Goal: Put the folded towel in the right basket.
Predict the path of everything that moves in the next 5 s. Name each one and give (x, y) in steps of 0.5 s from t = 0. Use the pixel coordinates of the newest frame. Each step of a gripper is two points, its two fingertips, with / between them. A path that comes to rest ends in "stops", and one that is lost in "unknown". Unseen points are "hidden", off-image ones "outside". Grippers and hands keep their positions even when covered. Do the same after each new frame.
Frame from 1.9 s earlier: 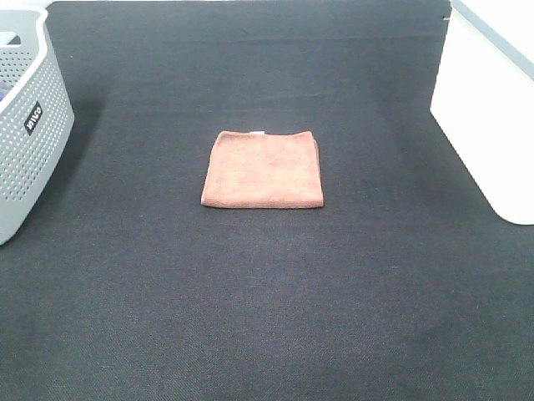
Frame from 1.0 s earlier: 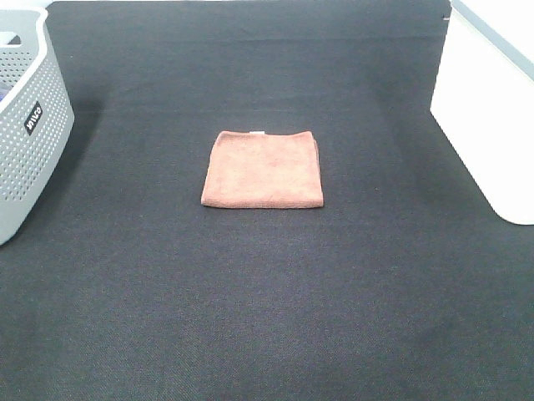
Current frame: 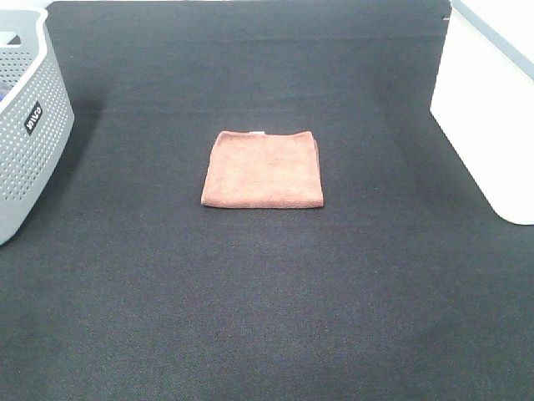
black robot gripper: outside outside outside outside outside outside outside outside (314, 102)/(360, 120) (297, 145)/(336, 164) (291, 159)/(326, 172)

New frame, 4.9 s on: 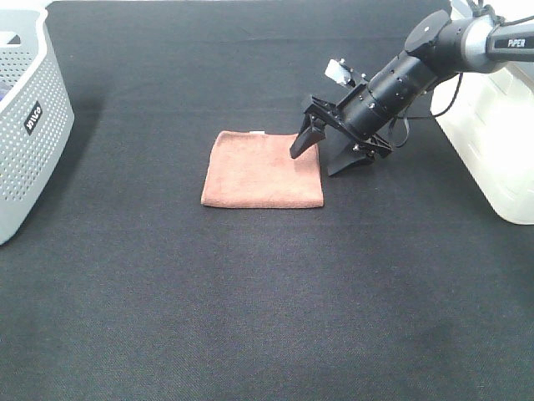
folded orange towel: (263, 170) (263, 170) (283, 131) (310, 80) (363, 16) (439, 6) (503, 27) hidden hidden hidden hidden
black robot gripper: (293, 157)/(330, 175) (287, 165)/(315, 165) (290, 106)/(307, 107) (293, 56)/(300, 57) outside outside outside outside outside outside outside

